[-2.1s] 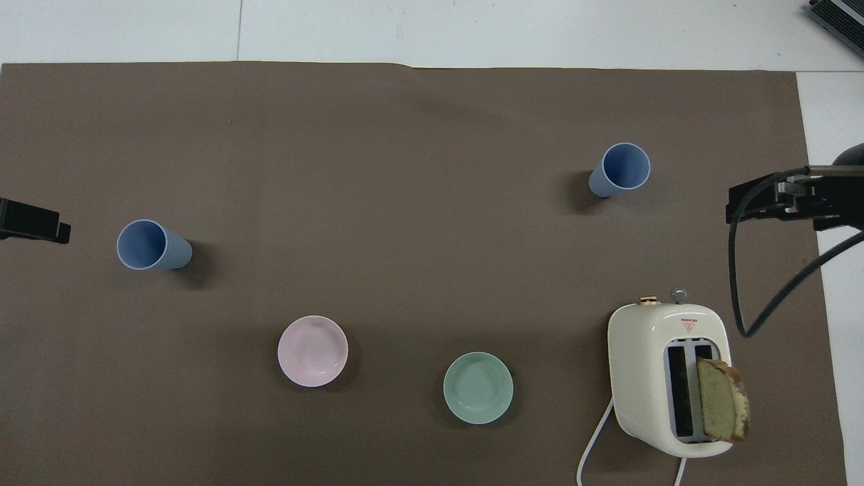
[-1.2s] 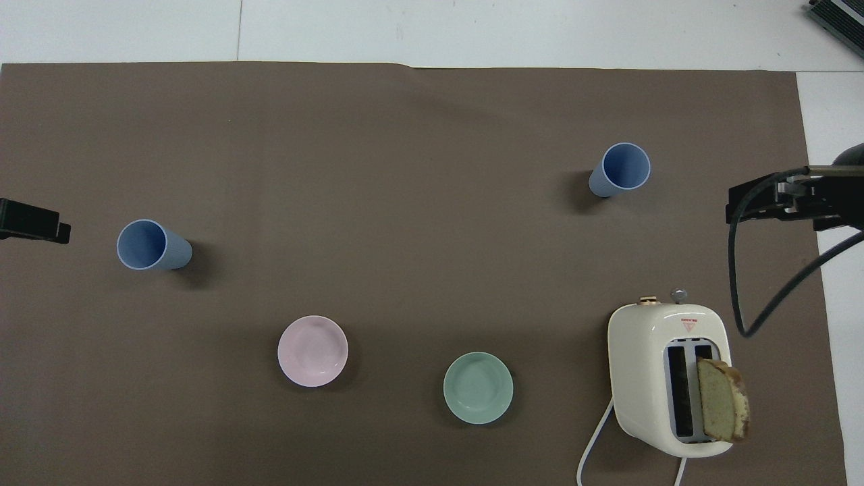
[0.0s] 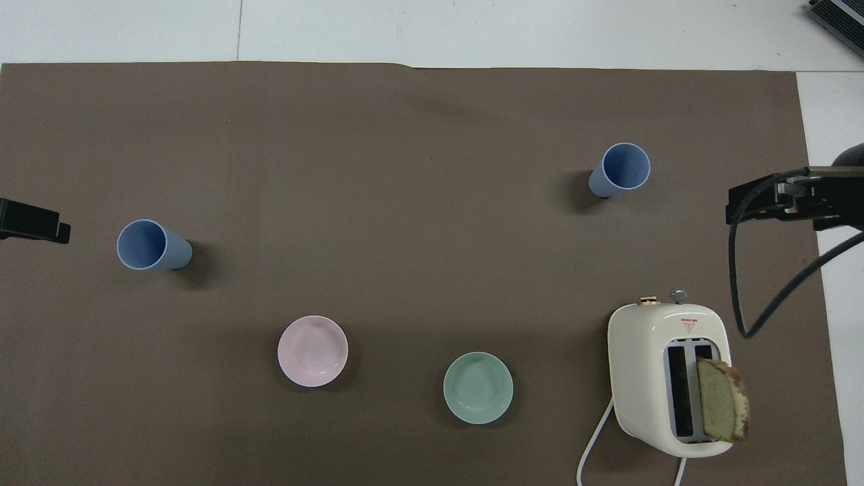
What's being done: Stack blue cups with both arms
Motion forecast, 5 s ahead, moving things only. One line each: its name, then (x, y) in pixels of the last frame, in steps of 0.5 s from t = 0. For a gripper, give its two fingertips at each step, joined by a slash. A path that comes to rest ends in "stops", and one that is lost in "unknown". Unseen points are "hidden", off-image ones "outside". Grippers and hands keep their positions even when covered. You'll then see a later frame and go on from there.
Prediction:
blue cup: (153, 246) (153, 246) (153, 246) (153, 246) (153, 246) (153, 246) (153, 246) (151, 238) (173, 215) (254, 185) (349, 201)
robot's left gripper: (60, 233)/outside (60, 233)/outside (60, 233)/outside (59, 236)/outside (66, 245)/outside (108, 249)/(51, 259) (139, 250)/(87, 263) (142, 254)/(124, 260) (123, 225)/(121, 225) (236, 197)/(234, 198) (343, 215)/(341, 216)
robot's right gripper: (814, 221)/(731, 216) (814, 221)/(731, 216) (814, 221)/(731, 216) (814, 221)/(731, 216) (816, 221)/(734, 216) (825, 221)/(742, 214) (825, 221)/(742, 214) (825, 221)/(742, 214) (826, 221)/(743, 214) (828, 223)/(745, 216) (831, 227)/(748, 220)

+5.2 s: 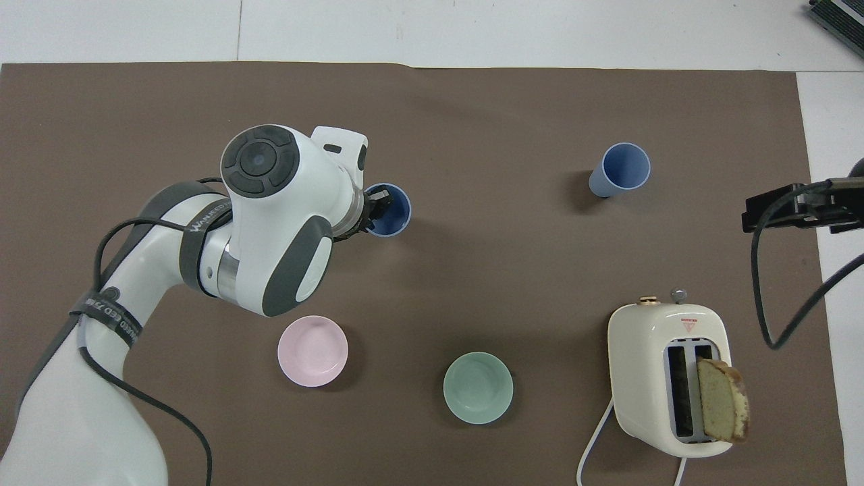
blue cup: (385, 211) (401, 221) stops
blue cup: (620, 170) (620, 170) (620, 170) (620, 170) (620, 170) (620, 170) (620, 170) (620, 170) (619, 169) (613, 164) (579, 165)
robot's left gripper: (367, 222)/(365, 223) (383, 232)/(381, 233) (386, 233)/(380, 236) (378, 209)/(334, 231) (287, 204)/(231, 215) (203, 217)/(142, 221) (138, 226)/(78, 223) (95, 226)/(25, 220) (56, 232)/outside stops
robot's right gripper: (831, 224)/(748, 224) (833, 224)/(751, 224) (833, 216)/(750, 215) (797, 191)/(720, 191) (733, 160)/(669, 160) (705, 142)/(648, 141) (684, 138)/(634, 136) (661, 164)/(620, 162) (645, 167)/(631, 166) (641, 161)/(639, 161) (607, 164)/(604, 164)

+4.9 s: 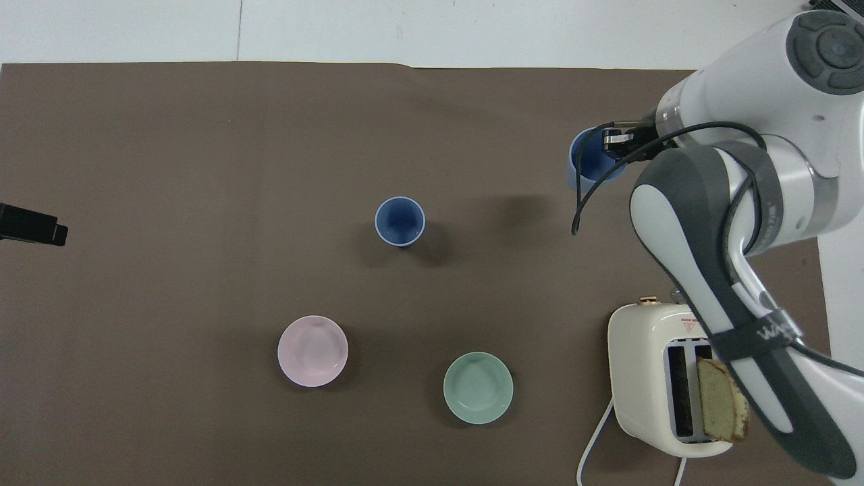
blue cup: (595, 161) (497, 189) (426, 213) (400, 213) stops
robot's right gripper: (620, 159)/(618, 159) (516, 195)/(513, 195) (449, 223)/(446, 223) (429, 217)/(427, 217) (423, 215)/(420, 215) (419, 213)/(416, 213) (419, 217)/(417, 217) (421, 221)/(419, 220) (424, 221)/(417, 220) (463, 212)/(428, 208) (648, 200)/(582, 187)

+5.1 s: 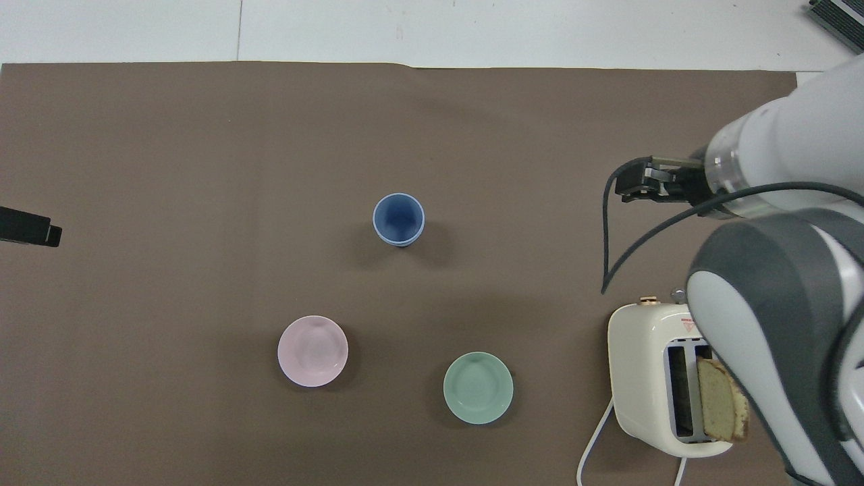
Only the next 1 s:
robot's right gripper: (696, 208)/(627, 195) (788, 238)/(705, 229) (789, 242)/(709, 237)

